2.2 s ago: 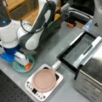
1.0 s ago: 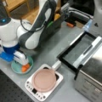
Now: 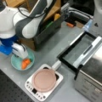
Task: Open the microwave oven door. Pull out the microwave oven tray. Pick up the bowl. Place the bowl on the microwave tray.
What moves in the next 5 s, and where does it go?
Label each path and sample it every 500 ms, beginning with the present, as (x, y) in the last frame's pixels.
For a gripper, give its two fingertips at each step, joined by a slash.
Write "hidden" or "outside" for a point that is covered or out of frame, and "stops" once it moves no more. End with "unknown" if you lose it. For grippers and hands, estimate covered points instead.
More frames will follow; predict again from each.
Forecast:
teal bowl: (23, 59) (27, 57) (34, 55) (43, 51) (53, 46) (63, 47) (69, 46) (72, 46) (74, 46) (76, 47) (76, 47)
orange toy carrot: (26, 63) (31, 61) (38, 58) (47, 55) (57, 51) (66, 50) (72, 50) (75, 50) (77, 51) (79, 51) (79, 51)
gripper: (16, 56)/(17, 56) (19, 53)/(20, 53) (27, 52)/(28, 52) (36, 47)/(36, 47) (47, 42)/(47, 43) (55, 43)/(56, 43) (61, 42)/(62, 43) (66, 43)/(67, 43) (67, 43)/(68, 44) (68, 44)/(68, 44) (68, 44)/(68, 44)

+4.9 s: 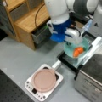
teal bowl: (76, 47) (76, 47) (76, 47) (76, 47) (76, 47) (78, 46) (83, 45) (88, 44) (91, 45) (91, 51) (93, 53)
orange toy carrot: (79, 51) (79, 51) (79, 51) (79, 51) (79, 51) (81, 51) (85, 50) (90, 48) (93, 50) (93, 56) (95, 56)
gripper: (68, 44)/(68, 44) (68, 44)/(68, 44) (68, 44)/(68, 44) (68, 44)/(68, 44) (68, 44)/(68, 44) (68, 44)/(68, 44) (69, 43)/(69, 43) (78, 40)/(79, 41) (82, 43)/(82, 43) (84, 48)/(84, 49) (86, 50)/(86, 50)

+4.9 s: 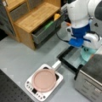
gripper: (85, 50)/(86, 50) (83, 49)/(89, 51) (81, 40)/(92, 44) (73, 38)/(83, 41) (61, 43)/(70, 46) (59, 50)/(68, 52) (59, 54)/(68, 55) (53, 46)/(61, 46) (54, 50)/(63, 51) (55, 54)/(64, 55) (56, 55)/(64, 56)

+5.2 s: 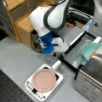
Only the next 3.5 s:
black-framed glass oven door: (80, 51) (80, 51) (80, 51) (80, 51) (81, 50) (83, 48) (87, 51) (92, 54)
gripper: (56, 56)/(64, 56) (57, 57)/(66, 58) (59, 58)/(67, 59) (61, 59)/(69, 59) (63, 59)/(70, 59) (66, 55)/(73, 56) (73, 52)/(80, 54) (81, 52)/(90, 55)

